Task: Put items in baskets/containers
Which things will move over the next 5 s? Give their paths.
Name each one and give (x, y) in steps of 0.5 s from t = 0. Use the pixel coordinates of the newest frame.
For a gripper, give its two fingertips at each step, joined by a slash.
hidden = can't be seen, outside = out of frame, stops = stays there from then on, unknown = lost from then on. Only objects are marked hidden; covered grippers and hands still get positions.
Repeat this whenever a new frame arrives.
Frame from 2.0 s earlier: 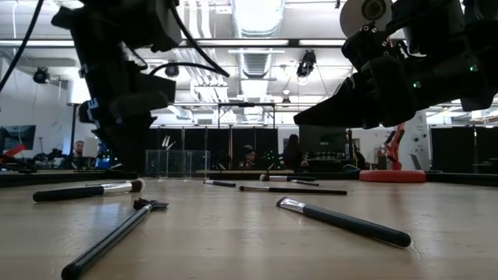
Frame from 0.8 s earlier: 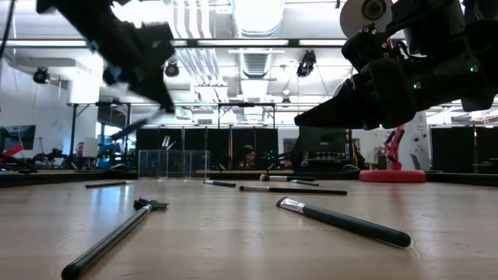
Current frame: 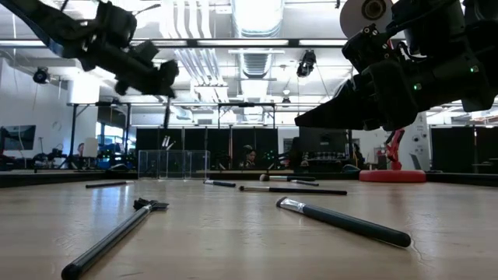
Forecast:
thick black makeup brush with round head: (168, 107) (164, 115) (160, 123) (156, 131) (156, 130) (156, 131) (157, 132) (157, 134) (158, 136) (156, 147) (157, 154)
robot's left gripper: (172, 94)/(172, 94) (159, 103)/(160, 103) (161, 117)/(161, 117) (161, 117)/(161, 117) (162, 110)/(162, 110) (161, 115)/(161, 115) (161, 117)/(161, 117) (163, 120)/(163, 120) (162, 124)/(162, 124) (161, 128)/(163, 129) (160, 138)/(161, 138)

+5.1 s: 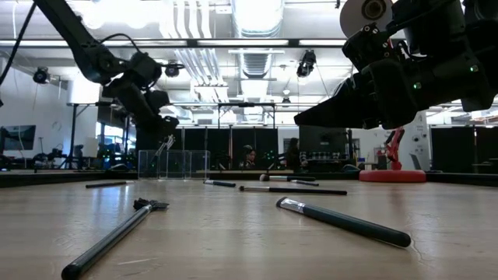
robot's left gripper: (160, 138)/(160, 138) (159, 116)/(159, 116) (188, 102)/(188, 102) (173, 120)/(173, 120) (176, 141)/(176, 141) (181, 154)/(181, 154) (181, 153)/(181, 153) (182, 153)/(182, 153) (181, 153)/(181, 153) (181, 153)/(181, 153) (188, 150)/(188, 150)
robot's right gripper: (294, 122)/(294, 122) (294, 121)/(294, 121) (294, 122)/(294, 122) (286, 130)/(286, 130) (274, 154)/(278, 155) (334, 166)/(339, 166) outside outside outside outside (434, 130)/(434, 130)

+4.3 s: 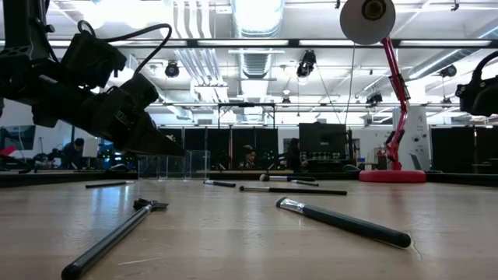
thin black makeup brush: hidden hidden (349, 103) (321, 52) (278, 31) (263, 23) (243, 40) (211, 84) (188, 125) (182, 148) (181, 159)
robot's left gripper: (181, 153)/(181, 153) (182, 154)/(182, 154) (219, 119)/(219, 118) (263, 37)/(261, 26) (266, 11)/outside (265, 1)/outside (253, 29)/(253, 28) (215, 80)/(216, 79) (188, 120)/(188, 120) (183, 139)/(184, 139) (176, 139)/(181, 139)
robot's right gripper: outside (486, 167)/(486, 167) (359, 99)/(359, 99) outside outside outside (265, 2)/(269, 8) (281, 53)/(282, 54) stops

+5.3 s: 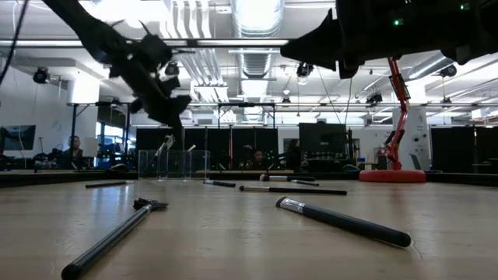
thin black makeup brush: (110, 184) (110, 184) (110, 184) (113, 184) (118, 184) (111, 174) (148, 142) (168, 126) (183, 122) (183, 144) (183, 155)
robot's left gripper: (174, 126)/(178, 127) (153, 116)/(153, 116) (116, 166)/(116, 166) (126, 170)/(131, 171) (128, 181)/(132, 182) (132, 180)/(132, 180) (168, 125)/(168, 125) (184, 95)/(184, 95) (185, 112)/(185, 112) (187, 134)/(187, 134) (181, 128)/(185, 128)
robot's right gripper: (280, 53)/(281, 53) (284, 77)/(284, 77) (295, 67)/(295, 67) (295, 68)/(295, 68) (295, 68)/(295, 68) (295, 68)/(295, 68) (295, 68)/(295, 68) (294, 79)/(294, 79) stops

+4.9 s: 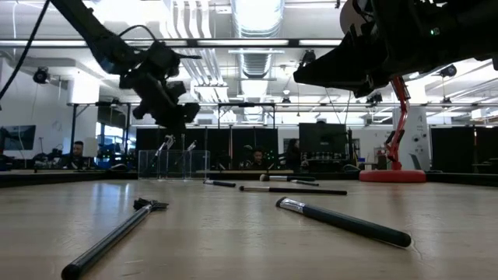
long black eyeshadow brush with silver ferrule: (293, 191) (293, 191) (293, 191) (293, 191) (293, 191) (293, 191) (286, 183) (272, 179) (265, 188) stops
robot's left gripper: (180, 131)/(183, 131) (185, 115)/(186, 115) (182, 107)/(182, 107) (173, 118)/(173, 118) (170, 123)/(170, 123) (170, 124)/(170, 124) (170, 124)/(170, 124) (173, 85)/(173, 85) (183, 78)/(181, 73) (185, 91)/(183, 85) (192, 99)/(190, 93)
robot's right gripper: (294, 79)/(294, 79) (294, 82)/(294, 82) (290, 90)/(290, 90) (277, 135)/(280, 137) (258, 145)/(265, 148) (246, 189)/(252, 187) (245, 189)/(245, 189) (211, 101)/(211, 101) (253, 119)/(253, 119) (296, 174)/(295, 172) (312, 189)/(311, 188)

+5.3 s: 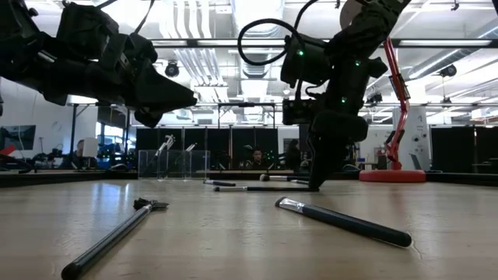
long black eyeshadow brush with silver ferrule: (266, 189) (266, 189) (266, 189) (257, 186) (248, 188) (245, 185) stops
robot's left gripper: (194, 101)/(192, 95) (194, 101)/(192, 95) (194, 101)/(192, 95) (192, 99)/(191, 93) (191, 83)/(190, 76) (188, 95)/(186, 88) (186, 101)/(184, 94) (186, 101)/(184, 94) (187, 102)/(185, 95) (181, 108)/(181, 101) (181, 108)/(181, 102)
robot's right gripper: (312, 189)/(312, 189) (310, 183)/(309, 183) (313, 198)/(313, 197) (303, 190)/(303, 190) (293, 166)/(293, 166) (290, 178)/(291, 178) (288, 187)/(289, 186) (289, 193)/(290, 192) (292, 201)/(292, 201) (281, 190)/(281, 190) (282, 188)/(283, 188)

